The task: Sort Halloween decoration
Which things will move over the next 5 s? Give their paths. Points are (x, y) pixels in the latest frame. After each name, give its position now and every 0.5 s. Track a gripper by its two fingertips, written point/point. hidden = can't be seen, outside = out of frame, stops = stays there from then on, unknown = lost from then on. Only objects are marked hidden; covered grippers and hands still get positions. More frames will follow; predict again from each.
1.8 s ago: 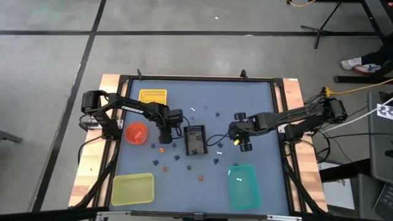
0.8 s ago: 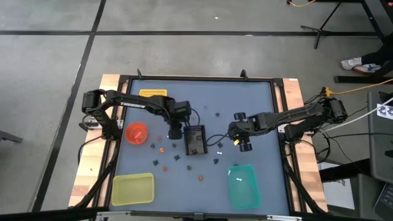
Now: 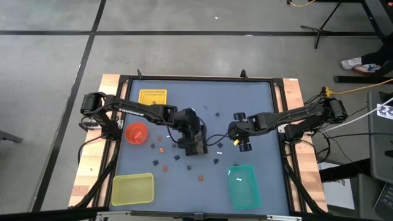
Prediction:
robot's left gripper: (196, 131)/(196, 134) (197, 130)/(197, 135) (197, 129)/(197, 136) (197, 125)/(197, 132) (194, 119)/(194, 126) (183, 117)/(184, 123) stops
robot's right gripper: (235, 137)/(234, 130) (235, 137)/(234, 130) (235, 137)/(234, 130) (233, 137)/(232, 130) (230, 132)/(230, 125) (226, 120)/(228, 113) (222, 106)/(225, 100) (220, 109)/(223, 104) (215, 115)/(218, 110) stops

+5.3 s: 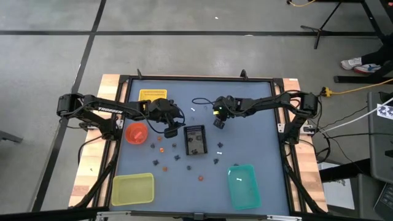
robot's left gripper: (185, 119)/(185, 125) (185, 119)/(185, 125) (185, 118)/(186, 124) (190, 112)/(190, 119) (191, 109)/(191, 116) (193, 107)/(193, 114) (193, 106)/(193, 114) (192, 105)/(193, 112) stops
robot's right gripper: (217, 114)/(218, 112) (217, 114)/(218, 112) (208, 117)/(209, 115) (197, 110)/(198, 108) (192, 110)/(193, 108) (189, 111)/(189, 109) stops

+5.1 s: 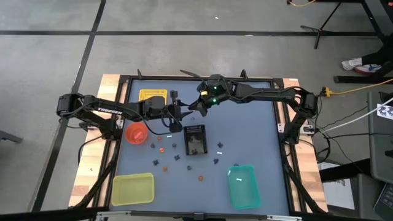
small black pumpkin: (189, 109) (189, 109) (189, 109) (189, 108) (188, 110) hidden hidden hidden (148, 198) stops
robot's left gripper: (192, 105)/(192, 110) (192, 106)/(192, 109) (192, 106)/(192, 109) (192, 105)/(192, 108) (191, 107)/(191, 110) (177, 131)/(177, 133) (148, 172)/(148, 174) (135, 183)/(136, 185) (133, 183)/(137, 186) (147, 172)/(151, 175) (160, 155)/(162, 161)
robot's right gripper: (188, 110)/(189, 109) (189, 110)/(189, 109) (189, 110)/(189, 109) (188, 110)/(190, 107) (194, 110)/(196, 107) (200, 110)/(201, 106) stops

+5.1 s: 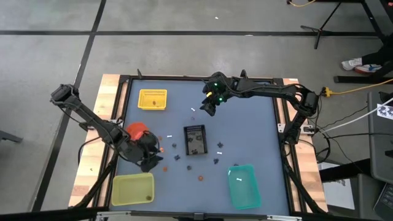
robot's left gripper: (161, 152)/(163, 158) (162, 138)/(164, 144) (162, 143)/(163, 150) (162, 148)/(163, 155) (162, 149)/(163, 156) (162, 150)/(163, 155) (164, 150)/(164, 155) (164, 150)/(164, 155) (164, 152)/(164, 154) (164, 152)/(164, 154) (163, 149)/(163, 151)

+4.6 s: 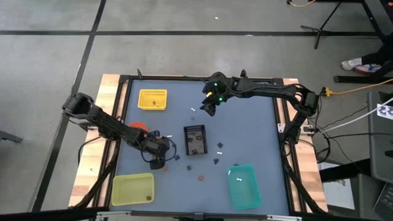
robot's left gripper: (164, 152)/(164, 154) (160, 145)/(160, 147) (140, 135)/(141, 136) (139, 131)/(140, 134) (138, 129)/(142, 135) (140, 125)/(143, 131) (142, 126)/(145, 132) stops
robot's right gripper: (200, 108)/(202, 103) (200, 108)/(202, 103) (200, 109)/(202, 103) (200, 108)/(202, 103) (213, 113)/(214, 108) (220, 122)/(220, 116) (221, 143)/(219, 136) (230, 152)/(227, 144) (235, 159)/(233, 152) (241, 159)/(237, 152) (242, 159)/(234, 156)

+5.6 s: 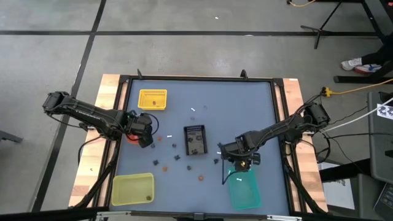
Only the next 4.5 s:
robot's left gripper: (145, 127)/(148, 132) (145, 127)/(148, 132) (145, 127)/(148, 132) (145, 127)/(148, 132) (145, 127)/(148, 132) (145, 127)/(148, 132) (146, 127)/(150, 133) (152, 128)/(155, 133) (165, 129)/(168, 134) (176, 127)/(178, 132)
robot's right gripper: (240, 164)/(232, 163) (239, 166)/(231, 165) (239, 166)/(231, 165) (238, 167)/(232, 166) (237, 166)/(233, 166) (237, 166)/(233, 165) (232, 160)/(228, 159) (226, 154)/(223, 152) (208, 142)/(206, 140) (192, 129)/(191, 126)

